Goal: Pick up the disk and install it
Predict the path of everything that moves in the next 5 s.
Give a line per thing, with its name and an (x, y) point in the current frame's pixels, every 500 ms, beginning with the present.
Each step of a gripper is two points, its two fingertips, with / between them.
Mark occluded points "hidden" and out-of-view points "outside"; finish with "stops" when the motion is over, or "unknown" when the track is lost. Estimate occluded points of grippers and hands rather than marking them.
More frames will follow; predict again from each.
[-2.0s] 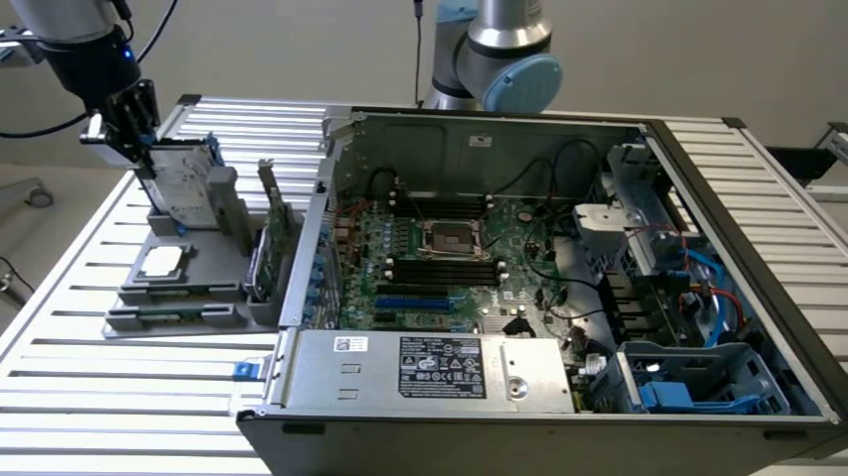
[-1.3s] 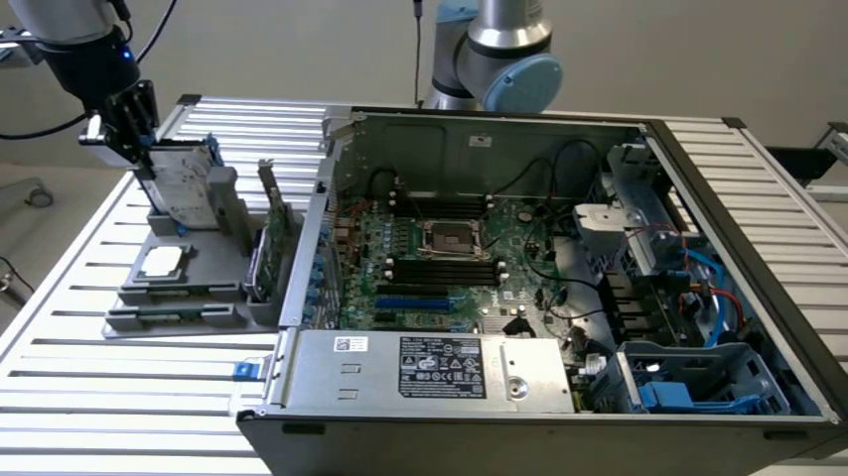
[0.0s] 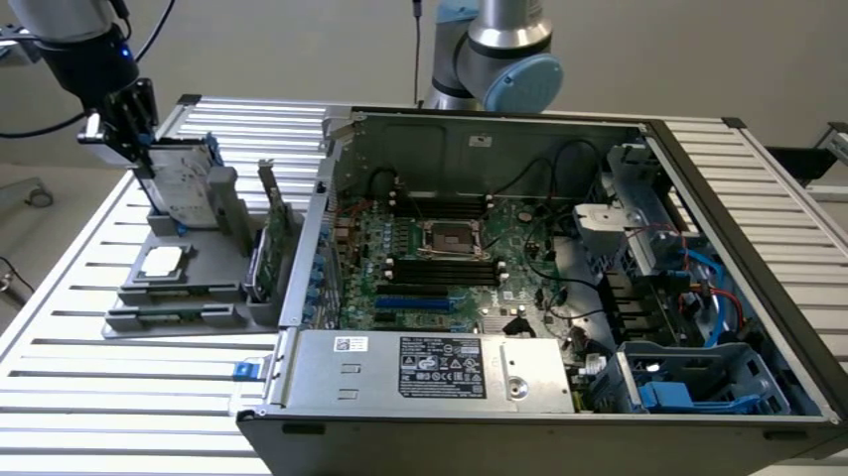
hard disk in blue caddy: (187, 185) (186, 183) (185, 180) (184, 177) (182, 170) (180, 161) (177, 148) (174, 135) (173, 121) (175, 107) (183, 93)
gripper: (155, 166)/(149, 178) (154, 165)/(148, 177) (153, 163)/(147, 174) (151, 158)/(145, 170) (148, 152)/(142, 163) (144, 142)/(137, 154) (138, 128)/(131, 140) (135, 114)/(128, 126) (134, 100)/(127, 111) (135, 83)/(127, 94) (141, 68)/(134, 78)

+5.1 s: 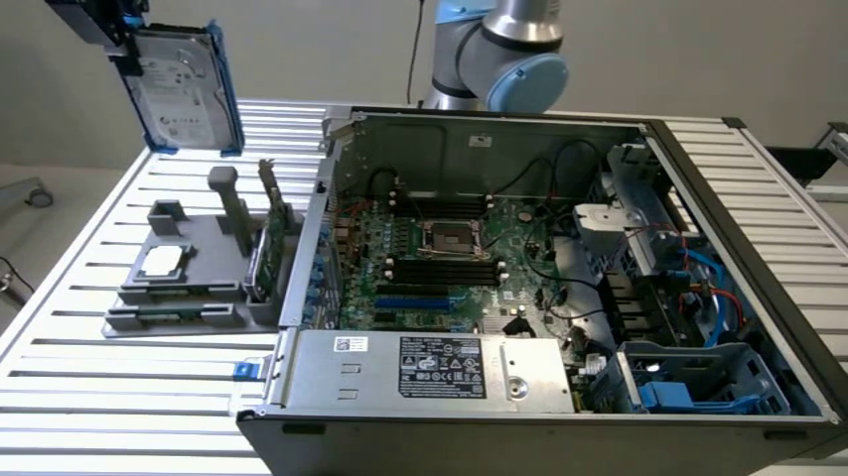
hard disk in blue caddy: (184, 90) (196, 79) (209, 71) (224, 65) (239, 60) (256, 57) (276, 57) (295, 58) (315, 59) (336, 61) (356, 64)
gripper: (144, 65)/(136, 75) (155, 51)/(148, 62) (168, 41)/(161, 52) (183, 33)/(176, 43) (198, 27)/(192, 38) (217, 22)/(212, 34) (237, 22)/(232, 34) (258, 22)/(254, 35) (279, 23)/(276, 35) (301, 25)/(298, 38) (319, 29)/(317, 43)

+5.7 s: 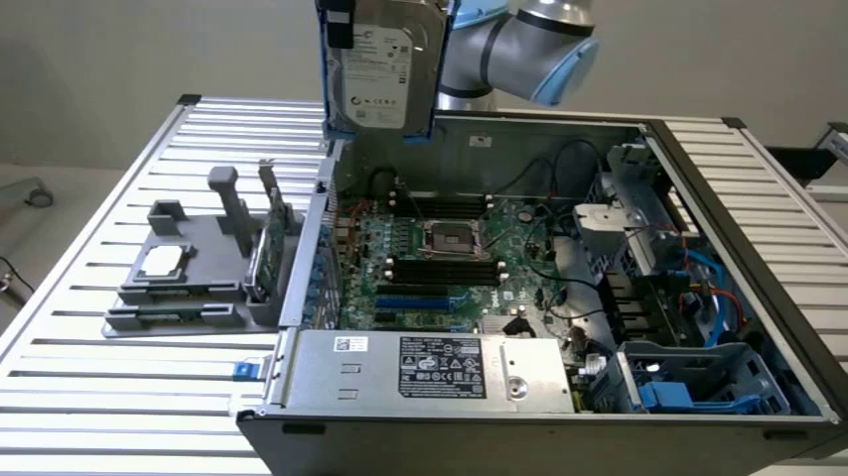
hard disk in blue caddy: (384, 67) (406, 71) (427, 74) (449, 78) (470, 81) (495, 86) (521, 91) (547, 97) (574, 103) (600, 109) (627, 115)
gripper: (345, 34)/(344, 48) (364, 37)/(363, 52) (383, 40)/(383, 55) (404, 44)/(405, 59) (426, 48)/(428, 64) (449, 53)/(452, 69) (473, 58)/(477, 75) (499, 63)/(504, 81) (522, 69)/(529, 88) (550, 74)/(558, 94) (578, 81)/(587, 101)

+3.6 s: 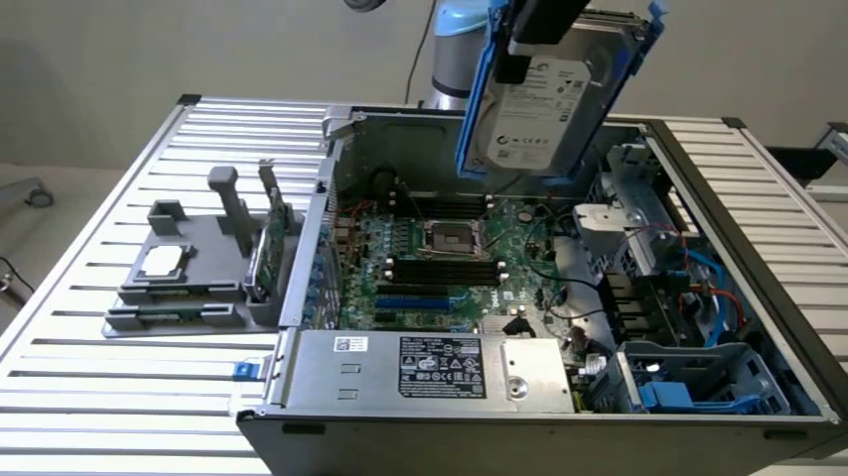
hard disk in blue caddy: (553, 98) (579, 104) (606, 110) (632, 116) (657, 127) (682, 138) (702, 150) (720, 163) (738, 177) (753, 194) (766, 212)
gripper: (504, 65)/(509, 83) (527, 70)/(534, 89) (556, 75)/(564, 95) (582, 83)/(592, 103) (606, 92)/(617, 114) (629, 102)/(641, 125) (650, 114)/(663, 138) (671, 126)/(686, 152) (694, 140)/(711, 167) (717, 154)/(736, 183) (737, 170)/(758, 202)

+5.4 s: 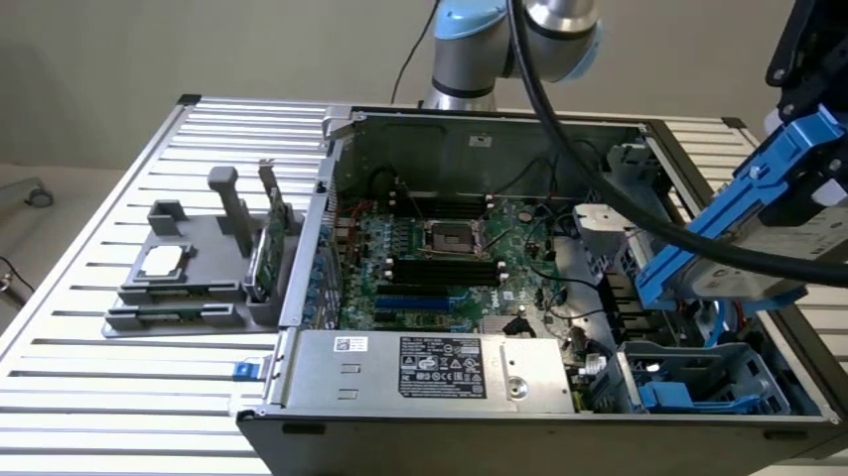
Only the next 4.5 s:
hard disk in blue caddy: (775, 229) (778, 246) (778, 261) (776, 271) (773, 279) (768, 281) (763, 283) (758, 285) stops
gripper: (752, 187)/(774, 220) (757, 207)/(779, 242) (751, 218)/(773, 252) (754, 230)/(775, 264) (754, 241)/(775, 275) (760, 255)/(782, 288) (750, 253)/(772, 285) (737, 250)/(758, 282) (732, 245)/(753, 276) (733, 246)/(753, 276)

